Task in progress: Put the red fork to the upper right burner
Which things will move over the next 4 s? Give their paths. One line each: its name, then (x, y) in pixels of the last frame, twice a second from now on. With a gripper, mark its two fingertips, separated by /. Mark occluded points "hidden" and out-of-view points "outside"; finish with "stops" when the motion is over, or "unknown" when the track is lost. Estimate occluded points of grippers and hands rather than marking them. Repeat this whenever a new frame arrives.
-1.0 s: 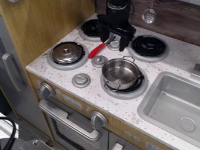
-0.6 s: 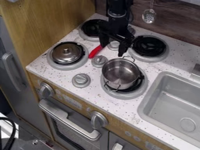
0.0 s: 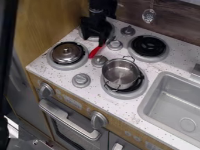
red-handled fork: (102, 47) (102, 47) (102, 47) (102, 47) (124, 41) (136, 41) (147, 38) (149, 49) (150, 54)
black robot gripper: (85, 39)/(101, 46) (87, 49)/(100, 55) (90, 51)/(100, 55) (92, 52)/(99, 55) (114, 46)/(119, 48) (127, 44)/(133, 47) (139, 43)/(144, 45) (141, 54)/(148, 57) (139, 58)/(151, 63)

